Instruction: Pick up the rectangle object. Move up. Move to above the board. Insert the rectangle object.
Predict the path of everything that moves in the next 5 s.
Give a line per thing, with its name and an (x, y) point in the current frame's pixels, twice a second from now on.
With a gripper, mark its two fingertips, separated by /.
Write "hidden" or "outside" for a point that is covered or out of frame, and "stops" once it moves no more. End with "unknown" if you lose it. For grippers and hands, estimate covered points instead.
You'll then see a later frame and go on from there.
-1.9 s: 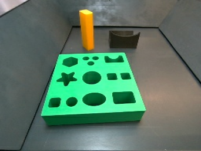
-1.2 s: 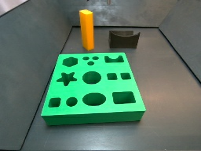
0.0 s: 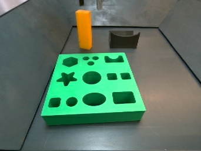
orange rectangular block: (84, 29) (84, 29) (84, 29) (84, 29) (84, 29) (85, 29) (85, 30) (85, 30) (87, 23) (89, 14) (90, 8)
gripper: (100, 9)/(83, 6) (94, 4)/(76, 2) (94, 4)/(74, 3) (97, 16)/(78, 14) (96, 21)/(77, 20) (90, 20)/(82, 20) (90, 19)/(81, 19) (91, 20)/(82, 20) (91, 13)/(82, 12) (93, 0)/outside outside

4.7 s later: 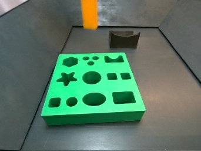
orange rectangular block: (90, 10) (91, 7) (92, 3) (94, 3) (97, 5) (104, 11) (124, 37) (139, 55) (140, 59) (137, 62) (138, 65)
gripper: outside outside outside outside outside outside (134, 22)/(114, 23) (148, 39)/(127, 40) (148, 41)/(128, 43) (146, 44)/(127, 47) (145, 49)/(127, 52)

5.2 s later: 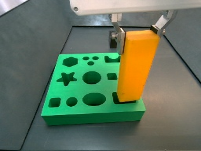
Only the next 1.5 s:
orange rectangular block: (137, 66) (136, 66) (133, 67) (129, 77)
gripper: (145, 50)/(126, 52) (145, 50)/(126, 52) (143, 52)/(124, 53) (138, 62)/(120, 63)

